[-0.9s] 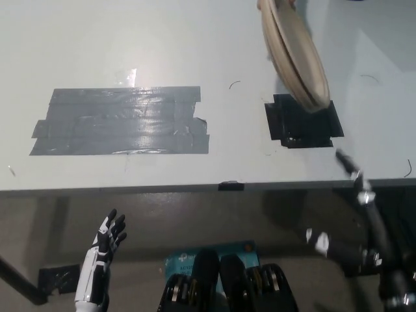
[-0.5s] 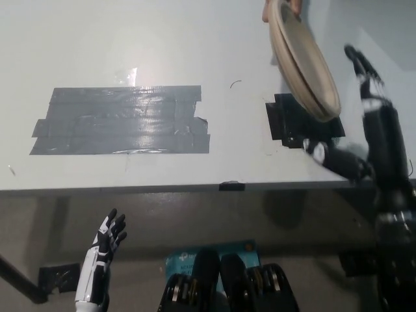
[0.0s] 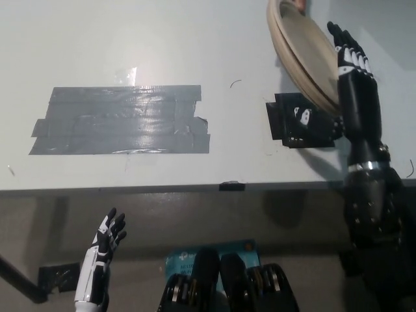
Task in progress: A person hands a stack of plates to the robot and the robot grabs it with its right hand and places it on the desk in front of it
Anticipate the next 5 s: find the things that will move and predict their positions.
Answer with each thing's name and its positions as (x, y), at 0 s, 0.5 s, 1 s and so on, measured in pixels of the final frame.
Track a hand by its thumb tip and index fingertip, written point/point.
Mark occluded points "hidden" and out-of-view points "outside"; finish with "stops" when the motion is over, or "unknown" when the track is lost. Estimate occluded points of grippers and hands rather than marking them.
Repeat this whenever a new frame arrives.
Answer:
stack of beige paper plates: (308, 55) (304, 51) (301, 51) (301, 49) (346, 17) (342, 66) (333, 92) (327, 95) (322, 103) stops
left robot hand: (99, 231)/(114, 208) (99, 230)/(115, 208) (99, 229)/(115, 206) (99, 227)/(115, 204) (99, 225)/(115, 201) (99, 224)/(114, 200) (99, 221)/(115, 198) (100, 221)/(116, 199) (100, 222)/(116, 199) (100, 222)/(116, 199) (102, 215)/(117, 193)
right robot hand: (291, 107)/(330, 23) (282, 92)/(309, 20) (284, 84)/(301, 38) (298, 73)/(316, 62) (325, 25)/(350, 17) (324, 76)/(339, 61) (322, 108)/(331, 93) (313, 120)/(320, 64) (308, 127)/(313, 55) (290, 141)/(300, 66) (286, 156)/(295, 69)
human hand: (302, 11)/(274, 16) (301, 9)/(273, 13) (294, 11)/(266, 18) (280, 17)/(252, 32) outside outside outside outside outside outside outside

